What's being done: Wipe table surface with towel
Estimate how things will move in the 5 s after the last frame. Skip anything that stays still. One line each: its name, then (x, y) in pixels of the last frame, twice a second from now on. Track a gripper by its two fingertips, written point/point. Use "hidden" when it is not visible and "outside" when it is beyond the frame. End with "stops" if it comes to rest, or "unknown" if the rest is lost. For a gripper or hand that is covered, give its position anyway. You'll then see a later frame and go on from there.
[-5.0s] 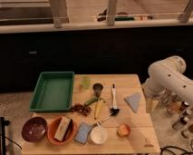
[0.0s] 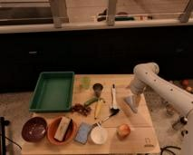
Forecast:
robot's right gripper: (135, 107)/(127, 91) (134, 108)/(127, 92) (134, 108)/(126, 93) (133, 109)/(126, 93) (133, 109)/(125, 94) (133, 109)/(125, 94) (133, 110)/(125, 95) (134, 111)/(127, 95) (135, 112)/(128, 96) (135, 111)/(130, 99) (132, 106)/(131, 104)

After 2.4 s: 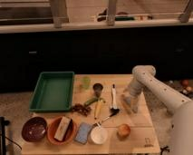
robot's right gripper: (133, 109)/(125, 94) (132, 110)/(125, 95) (134, 110)/(126, 95) (135, 112)/(128, 96) (135, 112)/(129, 98) (133, 107)/(131, 103) (134, 105)/(133, 104) (135, 101)/(134, 100) (135, 100)/(134, 99) (134, 101)/(133, 100) (133, 102)/(132, 101)

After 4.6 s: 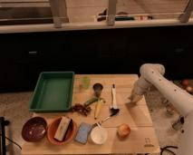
blue-grey towel: (134, 98) (133, 99) (133, 100) (131, 99) (129, 103) (133, 106) (138, 104) (134, 99) (130, 101) (131, 106) (136, 108)
robot's right gripper: (134, 101)/(133, 100) (133, 102)/(132, 101) (133, 102)/(133, 101) (130, 101)/(130, 100) (128, 108)/(128, 107) (135, 110)/(135, 109) (139, 106)/(138, 105) (136, 101)/(136, 100) (129, 102)/(128, 101) (130, 111)/(129, 109) (138, 111)/(138, 110)

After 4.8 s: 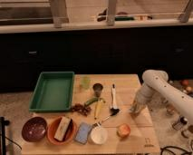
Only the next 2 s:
blue-grey towel: (135, 109) (137, 106) (136, 103) (131, 101) (128, 105)
robot's right gripper: (136, 112)/(135, 111) (139, 108)/(139, 107) (138, 103)/(137, 102) (131, 102)/(131, 101) (128, 106)/(127, 105)

